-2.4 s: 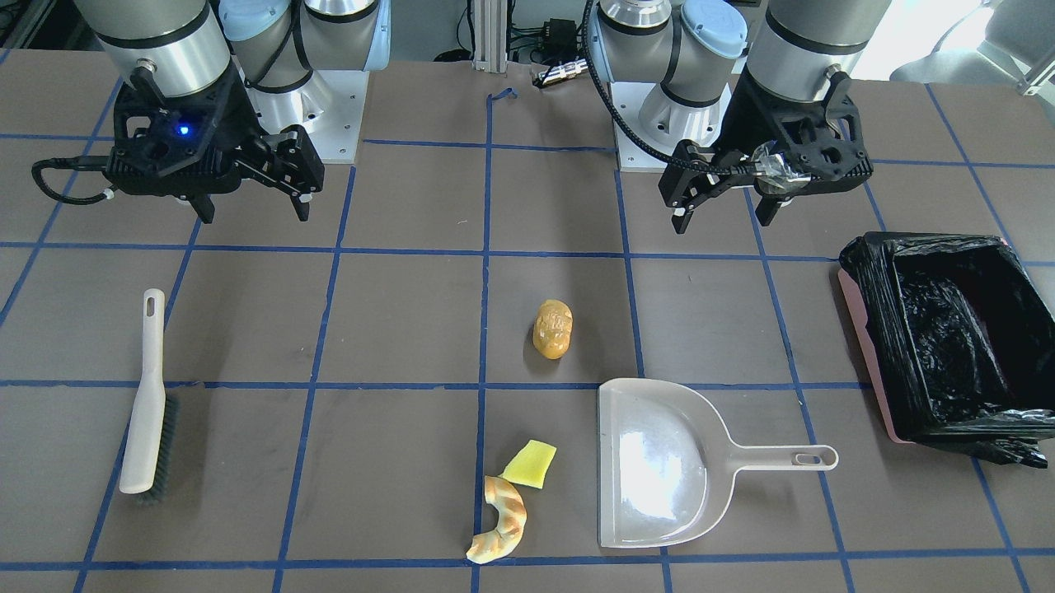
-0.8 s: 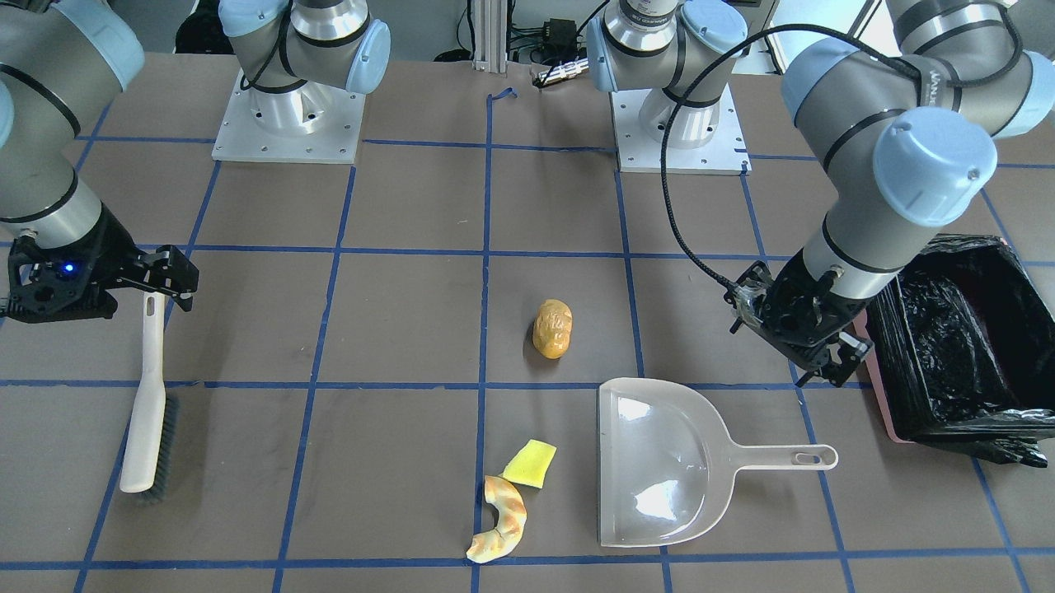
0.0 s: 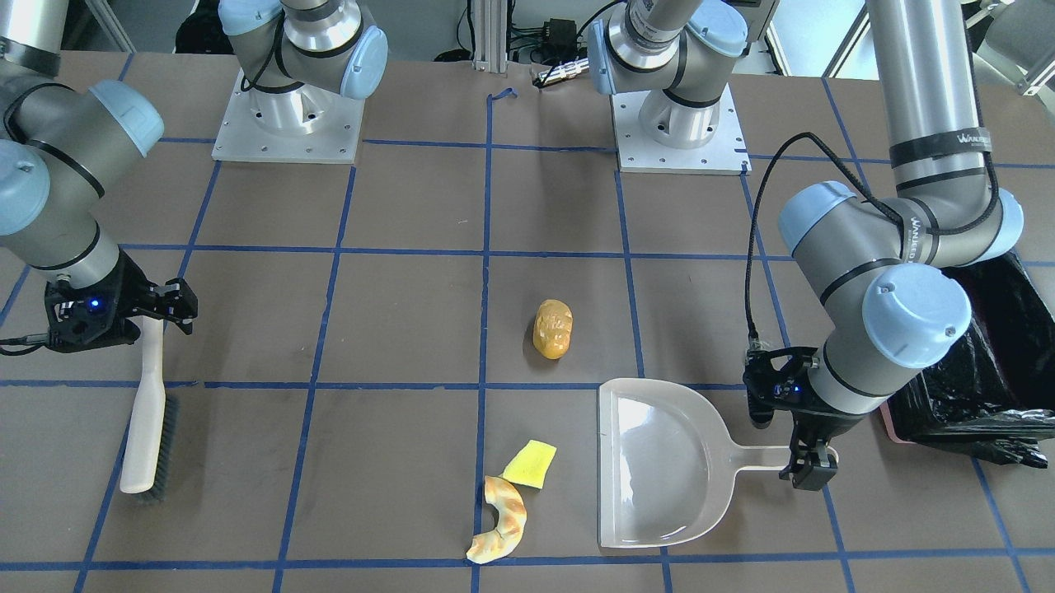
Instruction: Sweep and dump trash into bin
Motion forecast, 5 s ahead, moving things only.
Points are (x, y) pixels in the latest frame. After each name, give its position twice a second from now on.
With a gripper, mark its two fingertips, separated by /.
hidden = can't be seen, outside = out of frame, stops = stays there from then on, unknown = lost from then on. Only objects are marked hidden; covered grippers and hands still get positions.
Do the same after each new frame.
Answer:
white hand brush: (147, 410) (147, 410) (147, 410) (143, 413) (135, 419) (220, 433) (314, 455) (392, 487) (432, 496) (459, 497) (487, 497)
curved croissant: (501, 519) (501, 519) (501, 519) (501, 519) (501, 519) (501, 519) (501, 519) (501, 519) (507, 517) (516, 515) (524, 512)
robot's left gripper: (784, 474)/(776, 410) (780, 484)/(768, 420) (778, 485)/(766, 427) (775, 472)/(770, 450) stops
robot's right gripper: (189, 330)/(134, 339) (184, 331)/(137, 339) (174, 333)/(140, 339) (167, 335)/(148, 338) (158, 334)/(138, 335) (244, 336)/(223, 336) (345, 364)/(324, 365) (412, 386)/(393, 387) (443, 407)/(424, 408) (469, 409)/(450, 410) (499, 404)/(481, 404)

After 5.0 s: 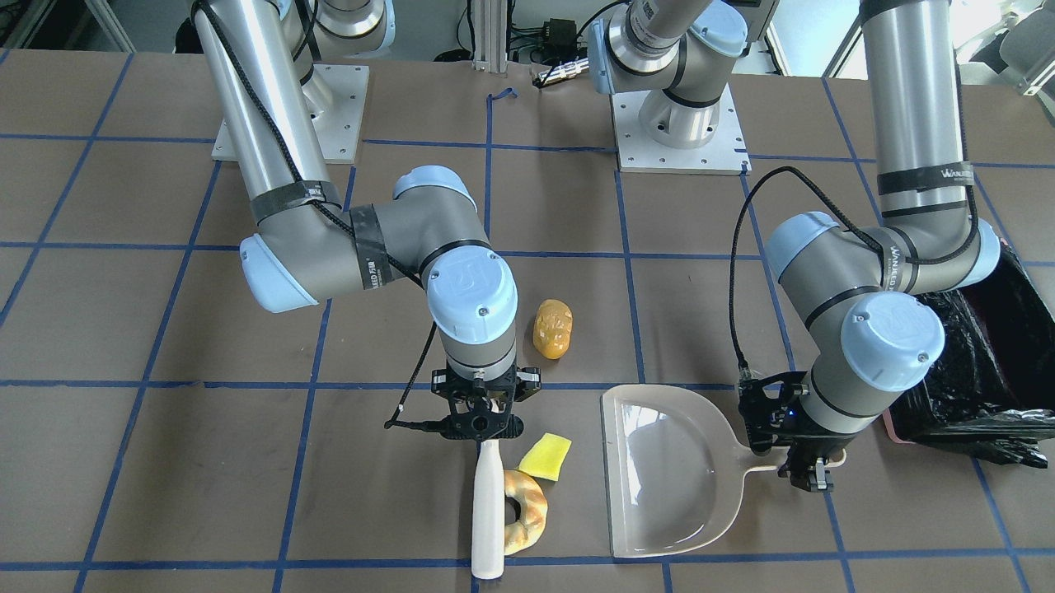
white hand brush: (488, 497) (523, 481) (559, 465) (574, 450) (569, 438) (564, 426) (551, 401) (529, 360) (506, 318) (500, 306) (503, 309)
white plastic dustpan: (686, 469) (686, 469) (686, 469) (686, 470) (686, 470) (686, 471) (714, 451) (780, 402) (847, 354) (828, 329) (758, 319)
yellow sponge piece: (546, 456) (579, 440) (613, 423) (635, 417) (647, 420) (659, 423) (693, 405) (758, 359) (823, 312) (809, 294) (748, 292)
curved croissant: (524, 512) (565, 499) (606, 485) (630, 478) (638, 479) (645, 480) (679, 461) (751, 414) (822, 367) (807, 345) (741, 339)
robot's left gripper: (782, 474)/(776, 451) (782, 474)/(776, 451) (782, 474)/(777, 451) (783, 474)/(777, 451) (783, 474)/(778, 451) (783, 474)/(778, 452) (783, 474)/(776, 451) (842, 434)/(833, 411) (941, 351)/(928, 330) (981, 308)/(967, 288) (872, 301)/(863, 281)
robot's right gripper: (501, 403)/(483, 403) (546, 389)/(529, 388) (582, 380)/(565, 379) (614, 371)/(597, 368) (645, 363)/(628, 360) (629, 346)/(611, 344) (558, 295)/(540, 292) (505, 237)/(488, 234) (518, 228)/(502, 225) (528, 235)/(512, 233) (530, 237)/(514, 234)

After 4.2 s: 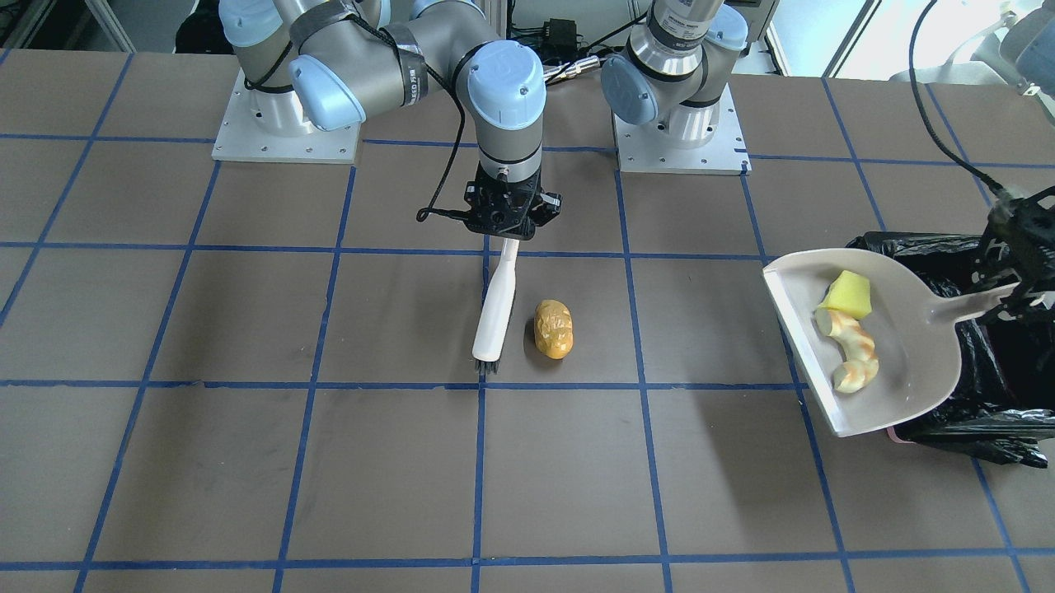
white hand brush: (498, 303) (501, 307) (504, 311) (514, 315) (530, 319) (554, 323) (585, 326) (578, 331) (543, 337) (501, 345) (357, 383)
white plastic dustpan: (872, 336) (802, 326) (732, 315) (685, 314) (663, 322) (654, 330) (655, 336) (665, 342) (680, 346) (700, 347) (787, 320)
golden oval bread roll: (552, 329) (552, 329) (552, 329) (556, 332) (564, 336) (584, 347) (615, 364) (638, 374) (656, 381) (679, 385) (781, 358)
yellow sponge piece: (847, 295) (786, 293) (725, 291) (683, 294) (661, 302) (652, 310) (655, 318) (665, 323) (681, 325) (701, 326) (784, 297)
curved croissant: (849, 349) (783, 343) (716, 336) (671, 337) (647, 345) (641, 356) (649, 367) (664, 374) (683, 377) (706, 378) (791, 346)
robot's left gripper: (974, 326)/(960, 306) (945, 307)/(933, 286) (836, 307)/(829, 288) (765, 322)/(762, 304) (747, 331)/(745, 312) (733, 338)/(730, 319) (739, 342)/(736, 323) (747, 346)/(743, 327) (751, 346)/(746, 327) (797, 347)/(790, 328) (874, 326)/(862, 307)
robot's right gripper: (523, 230)/(507, 227) (530, 236)/(514, 234) (530, 237)/(515, 234) (539, 240)/(524, 237) (552, 249)/(537, 247) (590, 259)/(574, 257) (629, 260)/(613, 257) (626, 262)/(610, 259) (594, 263)/(577, 260) (524, 265)/(506, 263) (388, 308)/(368, 305)

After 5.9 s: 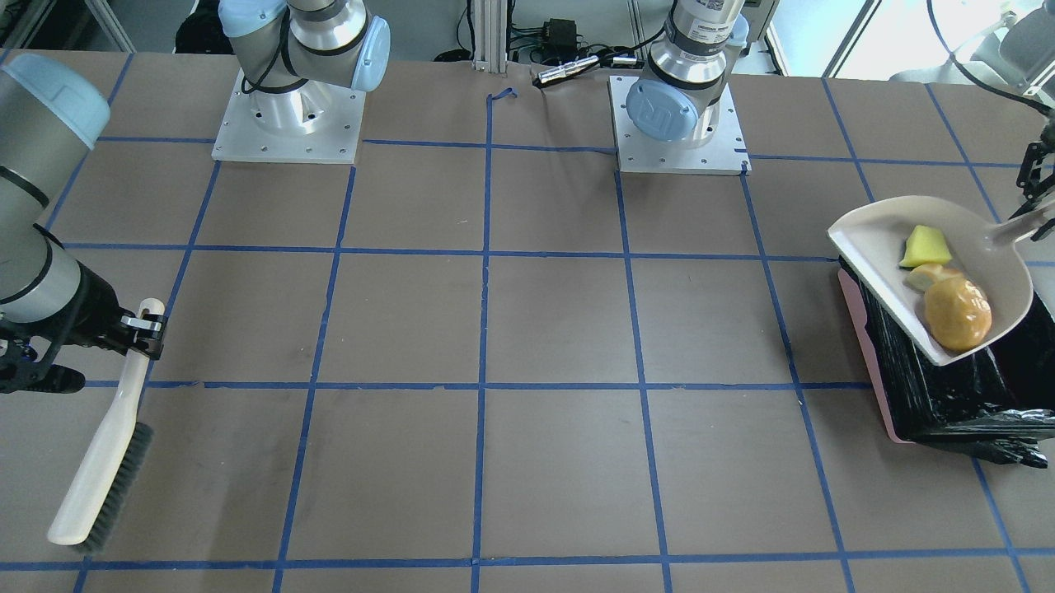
white hand brush: (109, 448) (113, 422) (129, 409) (135, 402) stops
white plastic dustpan: (938, 272) (981, 257) (1025, 257) (1038, 264) (1034, 279) (948, 357) (863, 435) (790, 488) (746, 482) (702, 477) (682, 474)
golden oval bread roll: (956, 311) (1012, 291) (1046, 291) (994, 330) (923, 376) hidden hidden hidden hidden hidden hidden
yellow sponge piece: (926, 247) (980, 229) (1037, 229) (1007, 259) (956, 295) (955, 295) (955, 295) (954, 295) hidden hidden hidden
curved croissant: (938, 292) (994, 272) hidden hidden (968, 348) hidden hidden hidden hidden hidden hidden
robot's left gripper: (1032, 240)/(1013, 224) outside outside outside outside outside outside (895, 502)/(884, 477) (798, 496)/(792, 472) (781, 489)/(776, 465) (781, 491)/(768, 443)
robot's right gripper: (157, 353)/(136, 351) (147, 341)/(128, 340) (161, 333)/(143, 332) (164, 332)/(146, 332) (172, 331)/(130, 330) (156, 326)/(110, 324) (160, 311)/(107, 313) (243, 266)/(180, 273) (287, 216)/(220, 224) stops

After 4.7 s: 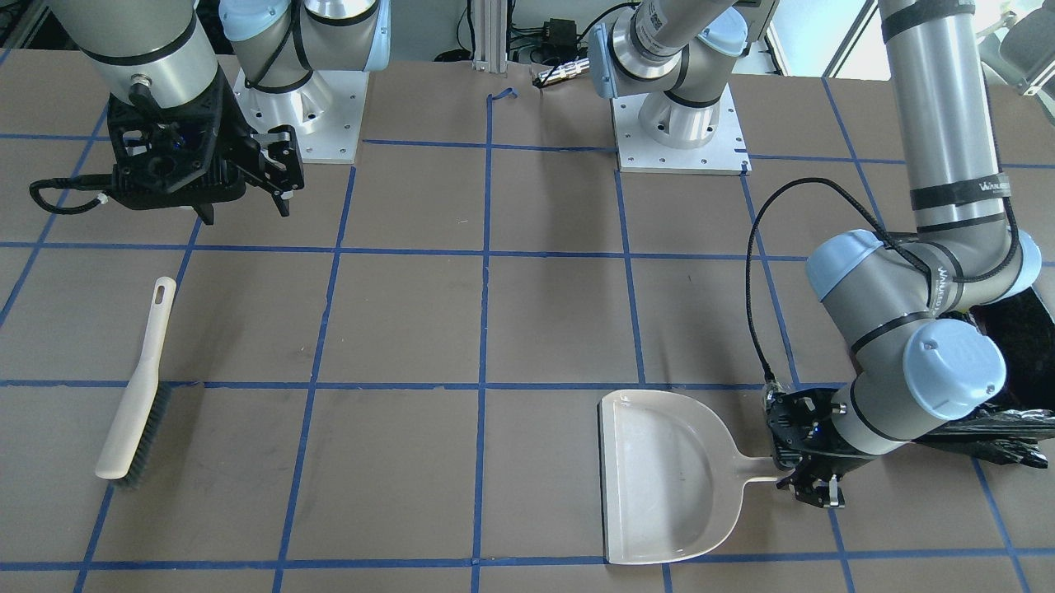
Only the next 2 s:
robot's left gripper: (779, 485)/(774, 461) (773, 489)/(753, 423) (775, 392)/(728, 330) (790, 274)/(716, 237) (781, 235)/(703, 232)

